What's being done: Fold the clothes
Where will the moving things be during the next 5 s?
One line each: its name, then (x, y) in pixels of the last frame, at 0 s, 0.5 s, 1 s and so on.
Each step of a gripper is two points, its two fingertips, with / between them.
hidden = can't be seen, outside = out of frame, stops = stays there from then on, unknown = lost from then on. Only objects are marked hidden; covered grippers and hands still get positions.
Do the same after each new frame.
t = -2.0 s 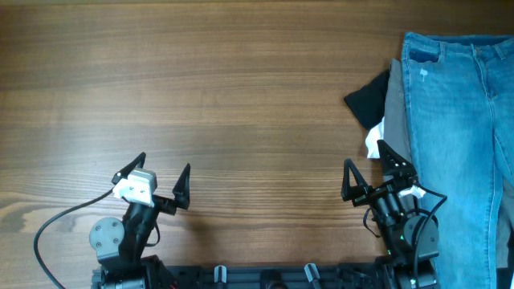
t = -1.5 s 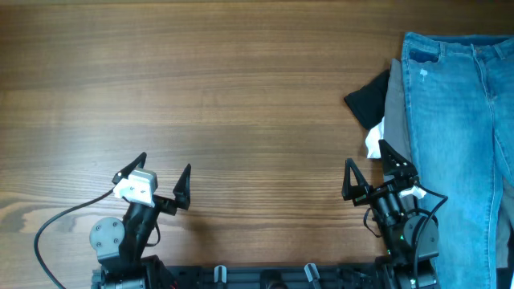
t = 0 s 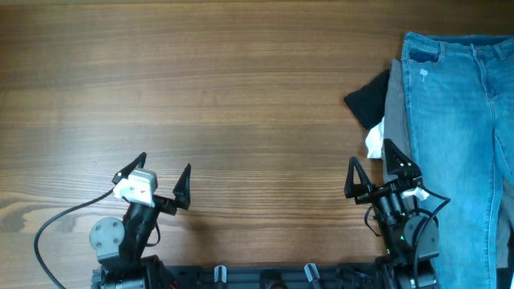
blue jeans: (470, 157) (470, 157) (470, 157) (472, 153) (473, 149) (380, 140) (311, 177) (297, 185) (198, 132) (173, 119) (173, 119)
robot's left gripper: (146, 154)/(187, 165) (147, 154)/(187, 165) (131, 138)/(178, 152) (128, 97)/(165, 88) (129, 97)/(166, 89) (54, 53)/(111, 51) (160, 58)/(199, 56) (208, 73)/(221, 74) (46, 41)/(58, 34) (35, 122)/(62, 91) outside
robot's right gripper: (385, 140)/(353, 157) (386, 139)/(359, 157) (347, 113)/(390, 101) (394, 59)/(426, 76) (413, 89)/(416, 90) (233, 90)/(244, 81) (315, 57)/(355, 57) (312, 79)/(350, 82) (312, 81)/(350, 84) (328, 152)/(355, 157) (334, 188)/(356, 197)

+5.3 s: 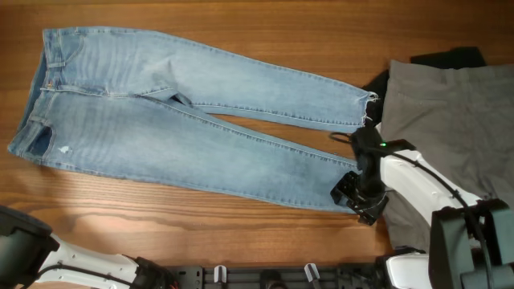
blue jeans: (173, 119) (175, 116) (182, 115) (188, 126) (189, 139) (186, 148) (167, 129) (173, 159) (149, 142) stops
robot's left gripper: outside (20, 172)/(29, 150) (35, 161)/(35, 160) outside outside outside outside outside outside outside outside
robot's right gripper: (338, 203)/(359, 219) (355, 178)/(356, 179) (376, 150)/(376, 151) (387, 113)/(388, 113) (374, 94)/(375, 95) (347, 112)/(348, 112) (337, 83)/(338, 84) (358, 122)/(359, 122) (319, 81)/(320, 81) (326, 96)/(326, 96) (320, 66)/(321, 66)

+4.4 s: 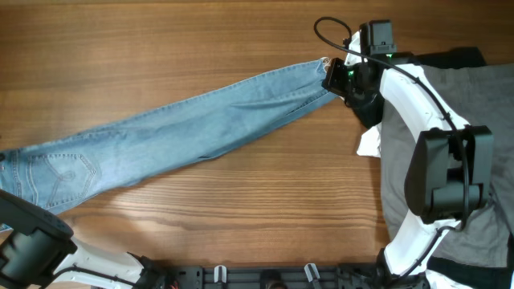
blue jeans: (148, 141) (148, 141) (152, 141) (160, 140) (163, 139) (160, 137) (160, 135) (161, 135) (148, 140) (144, 142) (148, 141)
robot's left gripper: outside outside outside outside outside/(0, 148) outside/(3, 148) outside/(12, 134) outside/(2, 144) outside outside outside
robot's right gripper: (324, 85)/(324, 85) (320, 71)/(321, 72) (330, 102)/(330, 102) (292, 65)/(309, 75) (307, 93)/(313, 89) (300, 96)/(300, 95) (284, 67)/(316, 55) (285, 103)/(316, 96) (287, 93)/(318, 89) (303, 73)/(326, 73) (333, 81)/(333, 81)

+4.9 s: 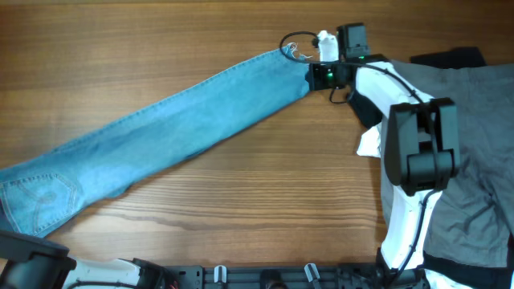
blue jeans: (146, 141) (154, 140) (160, 138) (161, 137) (161, 137) (160, 138) (159, 139) (158, 140) (159, 136) (159, 138) (170, 139)
robot's left gripper: outside outside (9, 164)/(10, 163) (74, 183)/(81, 173) (71, 183)/(81, 171) (70, 182)/(79, 169) (66, 182)/(77, 167) (49, 180)/(58, 161) (44, 184)/(54, 163) (43, 184)/(54, 162) (43, 171)/(49, 155)
robot's right gripper: (308, 77)/(308, 77) (332, 69)/(352, 69) (324, 72)/(351, 75) (303, 71)/(323, 66) (313, 59)/(313, 59) (306, 27)/(307, 27) (319, 59)/(341, 58) (308, 59)/(309, 58) (262, 23)/(262, 22) (308, 41)/(335, 45) (299, 62)/(326, 67)

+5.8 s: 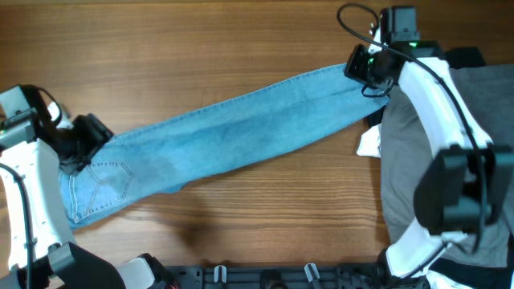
blue jeans: (215, 139) (185, 136) (161, 133) (164, 133) (164, 135) (154, 143) (154, 143) (154, 143) (156, 132) (156, 147) (157, 146)
robot's left gripper: (94, 155)/(114, 134) (29, 184)/(43, 163) outside outside outside outside outside outside outside outside outside
robot's right gripper: (345, 71)/(355, 76) (320, 74)/(338, 78) (320, 72)/(340, 76) (330, 91)/(350, 92) (355, 77)/(355, 77) (311, 89)/(319, 90) (316, 87)/(326, 89) (316, 90)/(320, 90) (348, 13)/(348, 13) (359, 53)/(360, 53) (334, 52)/(335, 52)

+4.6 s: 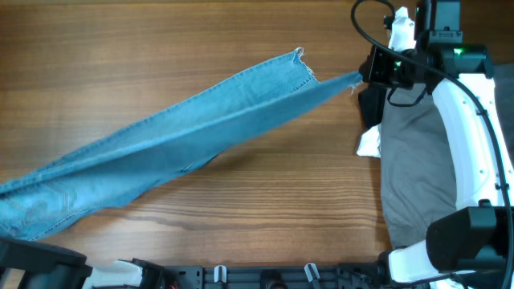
blue jeans: (157, 150) (157, 144) (157, 144) (152, 144) (150, 143) (167, 140) (253, 121) (269, 119) (239, 128) stops
robot's left gripper: outside outside outside outside outside outside (51, 109)/(68, 92) (23, 109)/(58, 90) (49, 122)/(81, 97) (148, 141)/(176, 128) (156, 141)/(176, 130)
robot's right gripper: (362, 69)/(362, 69) (328, 44)/(332, 44) (312, 76)/(324, 77) (310, 31)/(310, 31) (307, 49)/(309, 49) (307, 69)/(328, 72) (379, 43)/(380, 43) (240, 80)/(240, 79) (188, 126)/(213, 111) (282, 130)/(284, 131) (278, 129)/(280, 130)

